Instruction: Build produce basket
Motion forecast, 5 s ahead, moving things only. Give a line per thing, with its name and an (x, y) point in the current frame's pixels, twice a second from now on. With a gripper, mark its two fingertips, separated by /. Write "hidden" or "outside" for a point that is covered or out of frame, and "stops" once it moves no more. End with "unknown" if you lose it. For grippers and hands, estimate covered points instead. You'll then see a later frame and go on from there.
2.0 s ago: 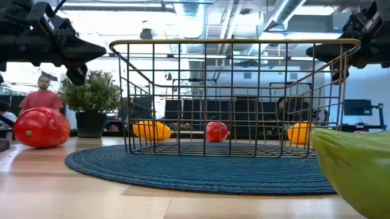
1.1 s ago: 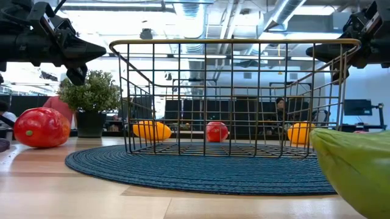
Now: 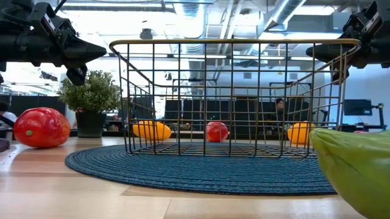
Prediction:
robot's left gripper: (106, 53)/(106, 53) (107, 53)/(107, 53) (109, 63)/(109, 63) (108, 64)/(107, 55) (93, 59)/(94, 52) (48, 77)/(57, 67) (61, 90)/(71, 81) (78, 89)/(88, 79) (72, 93)/(85, 84) (37, 93)/(57, 90) (56, 93)/(74, 87)
robot's right gripper: (307, 53)/(306, 55) (307, 53)/(306, 55) (304, 37)/(304, 39) (309, 19)/(308, 24) outside/(311, 6) outside outside stops

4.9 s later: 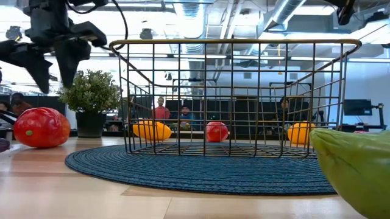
red-yellow mango: (42, 128) (42, 128) (42, 128) (42, 128) (42, 128) (44, 128) (53, 129) (58, 129) stops
robot's left gripper: (49, 94)/(68, 89) (49, 101)/(68, 97) (43, 110)/(64, 106) (47, 110)/(67, 105) (29, 111)/(49, 108) (36, 114)/(58, 111) (49, 128)/(71, 125) (59, 127)/(62, 126) (71, 105)/(71, 105) (70, 84)/(71, 83) (55, 96)/(55, 82)

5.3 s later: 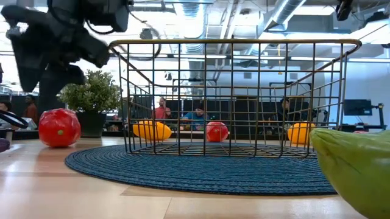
red-yellow mango: (59, 128) (60, 128) (60, 128) (60, 128) (60, 128) (67, 128) (79, 106) (92, 79) (105, 52) (166, 13) (202, 59)
robot's left gripper: (43, 106)/(27, 95) (61, 102)/(56, 103) (71, 106)/(70, 102) (72, 105)/(41, 98) (69, 118)/(33, 117) (82, 121)/(45, 121) (83, 127)/(50, 129) (74, 127)/(61, 128) (97, 55)/(91, 51) outside (189, 78)/(186, 71)

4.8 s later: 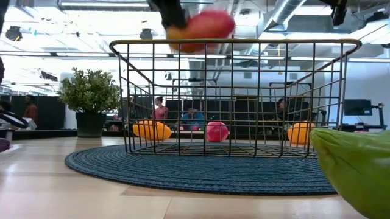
red-yellow mango: (200, 32) (205, 99) (204, 105) (202, 112) (203, 111) (210, 95) (208, 102) (212, 126) stops
robot's left gripper: (189, 43)/(186, 36) (192, 103)/(191, 99) (192, 115)/(191, 113) (188, 115)/(187, 114) (188, 115)/(187, 113) (200, 96)/(199, 91) (192, 98)/(191, 92) (193, 99)/(191, 93) (193, 48)/(192, 45) (156, 13)/(159, 10) (98, 30)/(103, 26)
robot's right gripper: outside outside outside outside outside outside outside outside outside outside (378, 52)/outside

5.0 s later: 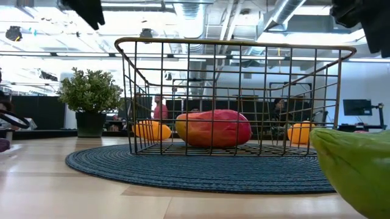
red-yellow mango: (213, 128) (213, 127) (223, 119) (230, 115) (212, 123) (197, 130) stops
red chili pepper: (375, 138) (375, 138) (375, 138) (375, 138) (375, 138) (375, 138) hidden hidden hidden (384, 99) (272, 10)
wire basket: (234, 97) (235, 96) (243, 92) (249, 91) (242, 95) (236, 99) stops
robot's left gripper: (98, 30)/(103, 26) (94, 26)/(96, 19) stops
robot's right gripper: (378, 52)/outside (380, 90)/outside (380, 126)/outside (355, 105)/(385, 110) (371, 112)/outside (380, 129)/outside (386, 131)/outside (384, 146)/outside outside outside (265, 8)/(266, 10)

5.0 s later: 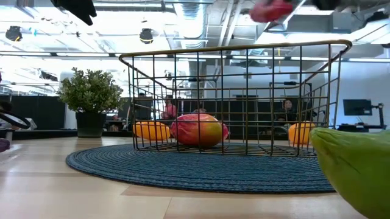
red-yellow mango: (197, 130) (197, 130) (188, 127) (183, 128) stops
red chili pepper: (272, 10) (237, 72) (237, 116) (243, 123) (243, 125) (236, 127) (233, 133) (233, 137) stops
robot's right gripper: (265, 8)/(266, 10) (229, 69)/(231, 70) (229, 112)/(231, 113) (234, 119)/(236, 120) (233, 123)/(239, 126) (220, 108)/(231, 115) (218, 108)/(231, 116) (241, 68)/(251, 76) outside/(341, 6) outside outside

